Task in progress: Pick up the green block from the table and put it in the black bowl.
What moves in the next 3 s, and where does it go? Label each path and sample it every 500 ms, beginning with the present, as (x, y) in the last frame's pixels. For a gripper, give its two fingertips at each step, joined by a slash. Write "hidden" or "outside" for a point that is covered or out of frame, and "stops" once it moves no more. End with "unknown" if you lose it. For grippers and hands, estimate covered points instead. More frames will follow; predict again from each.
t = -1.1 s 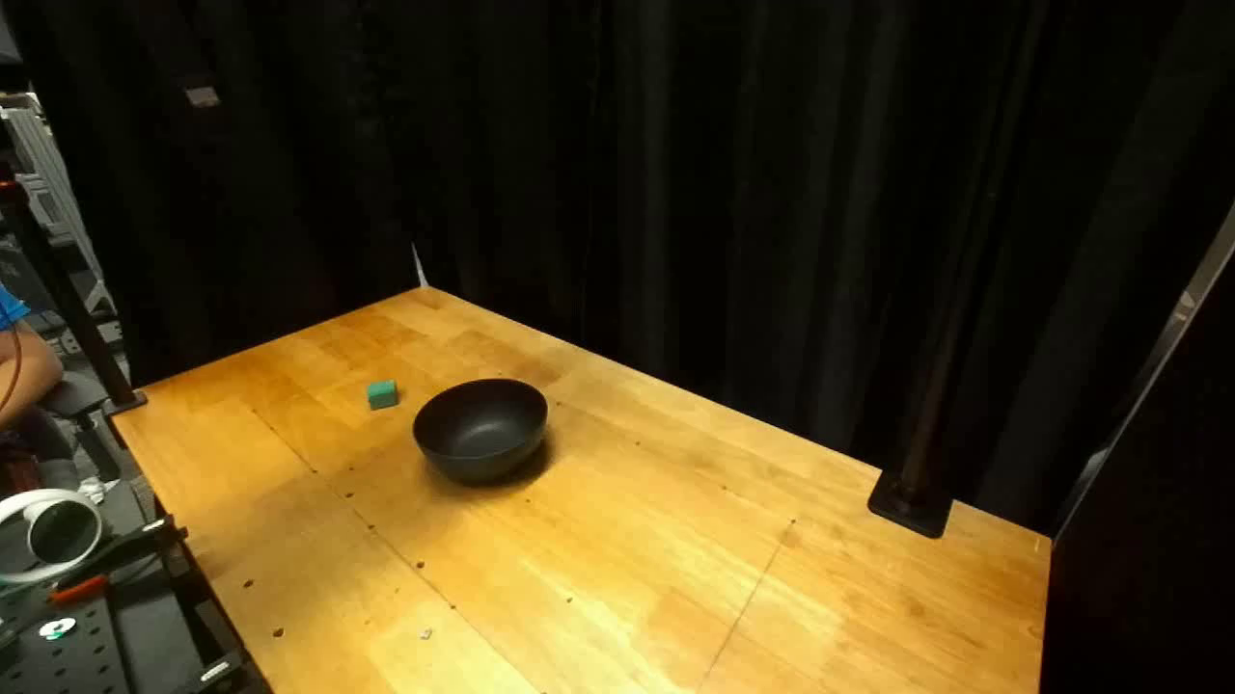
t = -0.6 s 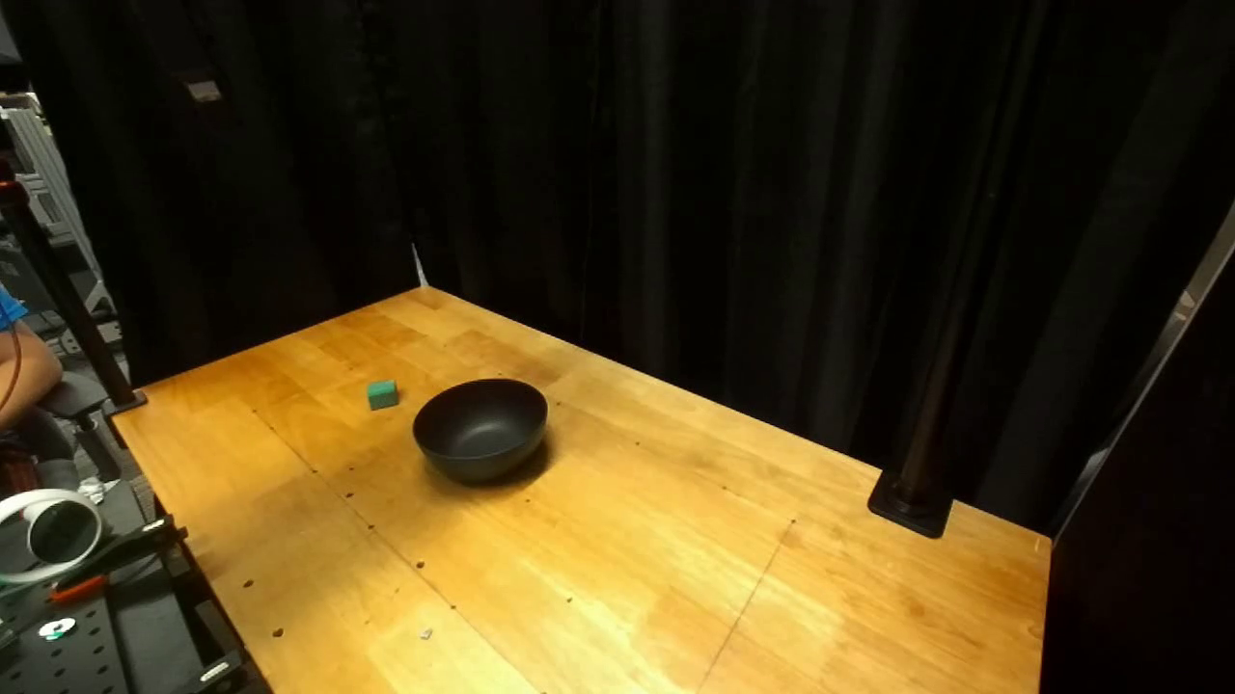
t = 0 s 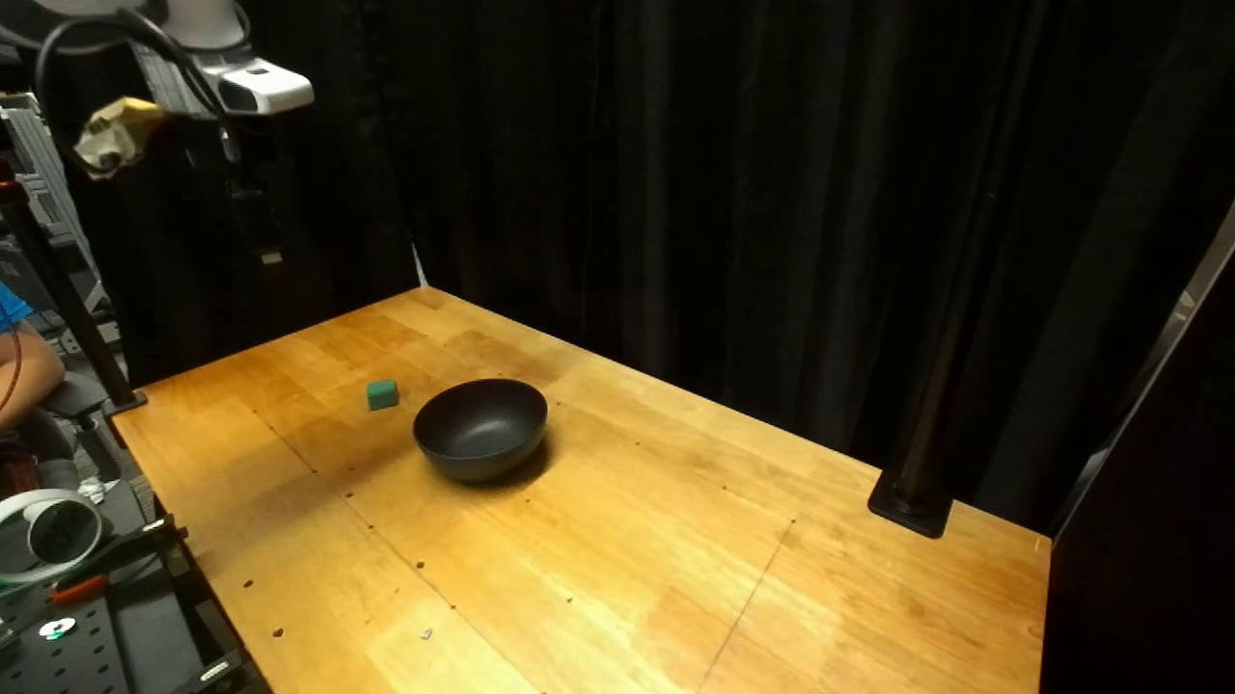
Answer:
green block: (382, 395) (382, 395) (382, 395) (382, 396) (382, 397) (397, 362) (460, 416)
gripper: (284, 280)/(275, 252) (300, 354)/(291, 323) (333, 395)/(323, 362) (375, 405)/(363, 376) (395, 404)/(389, 392) (412, 369)/(409, 361) (468, 370)/(467, 361)

